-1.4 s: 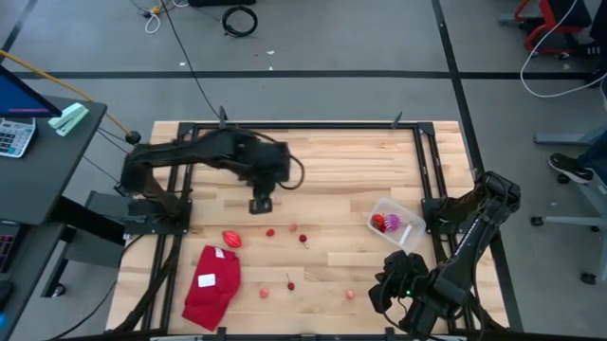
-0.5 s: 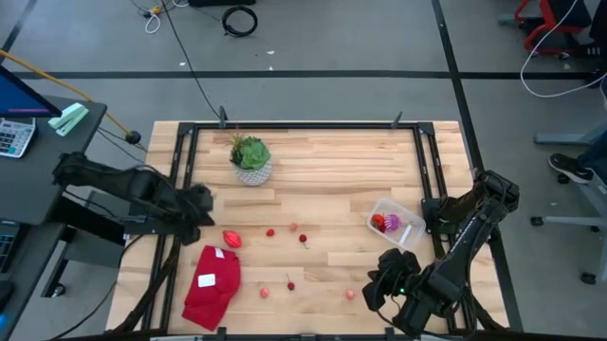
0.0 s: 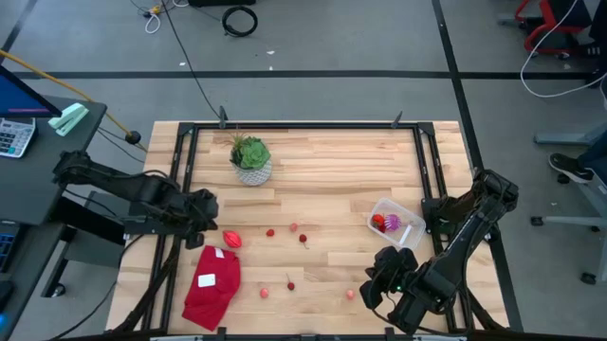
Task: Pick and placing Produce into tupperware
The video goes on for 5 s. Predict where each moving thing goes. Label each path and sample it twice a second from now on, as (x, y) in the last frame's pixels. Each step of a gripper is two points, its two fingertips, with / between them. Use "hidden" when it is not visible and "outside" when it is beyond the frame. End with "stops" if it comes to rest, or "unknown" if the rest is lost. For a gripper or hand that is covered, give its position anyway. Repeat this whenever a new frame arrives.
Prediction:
red oval fruit: (231, 239) (231, 239) (231, 239) (231, 239) (231, 239) (231, 239) (231, 239) (231, 239) (232, 239) (233, 239) (258, 236)
robot's left gripper: (217, 227)/(217, 229) (226, 228)/(225, 233) (228, 232)/(225, 245) (235, 230)/(231, 244) (236, 232)/(232, 246) (237, 233)/(234, 246) (236, 231)/(233, 249) (232, 229)/(230, 247) (235, 230)/(233, 247) (238, 234)/(237, 246) (259, 232)/(257, 246)

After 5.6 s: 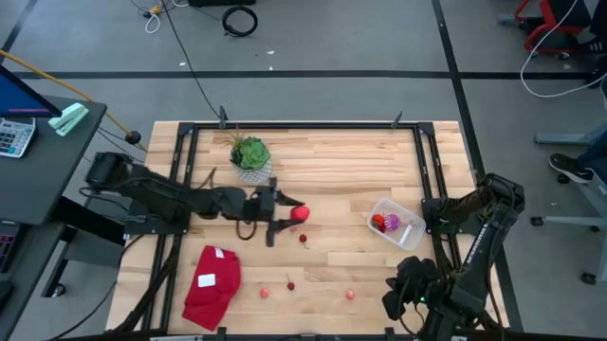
red oval fruit: (300, 213) (359, 214) (387, 211) (387, 216) (381, 221) (383, 224) (384, 226) stops
robot's left gripper: (304, 205)/(304, 220) (366, 205)/(367, 220) (391, 206)/(391, 219) (391, 210)/(391, 224) (385, 213)/(385, 227) (388, 210)/(388, 226) (387, 197)/(387, 213) (320, 207)/(317, 220) (295, 214)/(293, 224) (262, 188)/(262, 199) (248, 206)/(249, 216)
robot's right gripper: (386, 280)/(387, 279) (399, 293)/(400, 292) (412, 322)/(413, 320) (409, 321)/(410, 320) (406, 320)/(407, 319) (406, 320)/(407, 319) (401, 316)/(402, 315) (358, 269)/(359, 268) (342, 241)/(343, 240) (338, 248)/(339, 247) (336, 244)/(337, 243)

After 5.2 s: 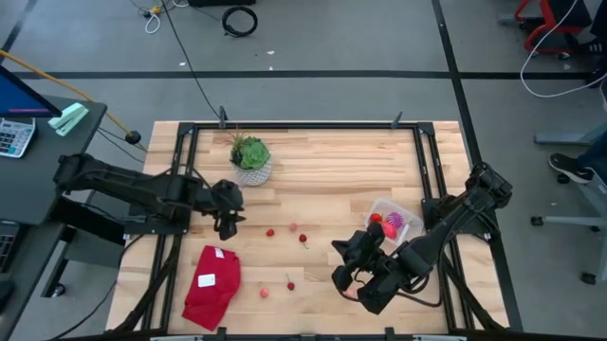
small red cherry: (270, 232) (270, 232) (270, 232) (270, 232) (270, 232) (270, 232) (270, 232) (276, 231) (288, 225) (294, 220) (295, 219)
small pink cherry: (293, 226) (293, 226) (293, 226) (293, 226) (293, 226) (293, 226) (293, 226) (293, 226) (295, 208) (297, 193) (298, 189)
robot's left gripper: (244, 210)/(246, 219) (244, 214)/(246, 221) (249, 213)/(250, 221) (259, 223)/(260, 231) (268, 223)/(269, 233) (270, 226)/(271, 235) (270, 226)/(271, 236) (270, 228)/(271, 232) (285, 230)/(286, 230) (286, 222)/(286, 230) (294, 213)/(295, 226)
robot's right gripper: (332, 242)/(332, 241) (324, 223)/(325, 222) (325, 235)/(326, 234) (325, 236)/(326, 235) (325, 236)/(326, 235) (325, 236)/(326, 235) (325, 236)/(326, 235) (325, 237)/(326, 236) (334, 264)/(335, 263) (339, 272)/(339, 271) (337, 269)/(337, 268)

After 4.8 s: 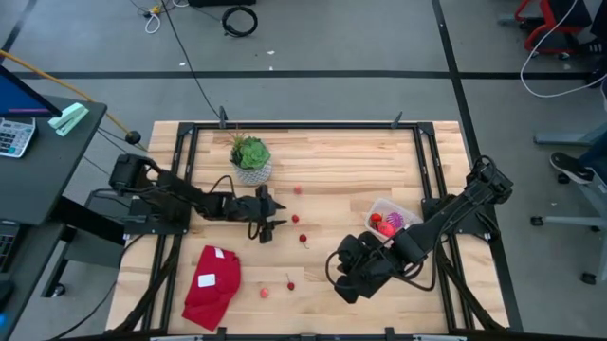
small red cherry: (295, 219) (295, 220) (295, 220) (297, 221) (310, 219) (340, 219) (361, 220) (378, 221) (375, 222) stops
robot's left gripper: (285, 210)/(287, 222) (299, 216)/(300, 227) (295, 213)/(296, 224) (295, 215)/(296, 221) (313, 216)/(314, 222) (342, 215)/(343, 222) (377, 214)/(379, 222) (380, 214)/(381, 222) (378, 211)/(379, 221) (358, 207)/(358, 216) (330, 193)/(330, 199)
robot's right gripper: (337, 270)/(338, 269) (336, 267)/(337, 266) (336, 267)/(337, 265) (335, 265)/(336, 264) (336, 265)/(336, 264) (362, 291)/(362, 290) (389, 294)/(389, 292) (383, 286)/(383, 285) (381, 286)/(381, 284) stops

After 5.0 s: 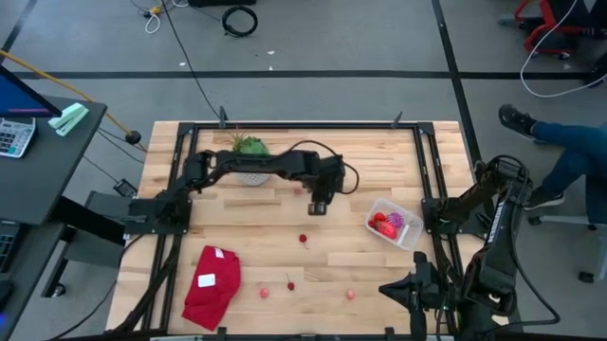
small pink cherry: (298, 189) (298, 189) (298, 189) (298, 189) (298, 189) (297, 189) (297, 189) (299, 191) (301, 193) (304, 196) (330, 208)
robot's left gripper: (328, 192)/(327, 198) (291, 158)/(291, 161) (283, 180)/(283, 182) (283, 187)/(283, 190) (291, 179)/(292, 187) (298, 194)/(299, 201) (297, 184)/(300, 193) (296, 183)/(300, 193) (300, 183)/(304, 191) (304, 190)/(306, 195) (342, 209)/(343, 215)
robot's right gripper: (379, 290)/(379, 288) (379, 289)/(379, 287) (377, 286)/(377, 285) (376, 280)/(376, 278) (367, 263)/(368, 261) (363, 256)/(363, 255) stops

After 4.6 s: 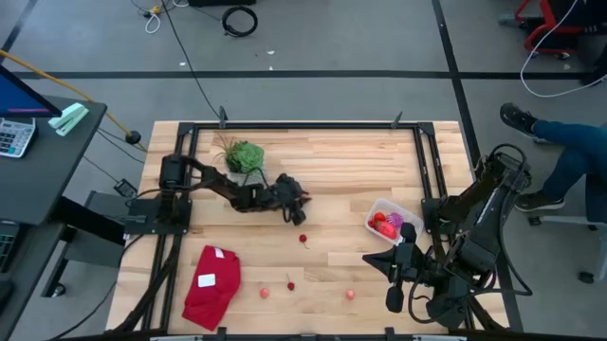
small pink cherry: (304, 196) (336, 211) (366, 220) (382, 220) hidden (374, 226) stops
robot's left gripper: (308, 193)/(310, 198) (348, 213)/(349, 219) (371, 218)/(372, 223) (385, 219)/(386, 225) (383, 214)/(384, 226) (319, 203)/(318, 211) (288, 164)/(289, 173) (250, 160)/(250, 170) (230, 162)/(232, 173) (229, 166)/(230, 175) (252, 195)/(252, 205)
robot's right gripper: (363, 258)/(363, 256) (363, 258)/(363, 256) (363, 257)/(363, 256) (363, 259)/(364, 258) (364, 261)/(364, 259) (370, 277)/(370, 275) (355, 274)/(355, 273) (342, 280)/(343, 279) (341, 312)/(341, 311) (339, 305)/(339, 305) (343, 312)/(344, 311)

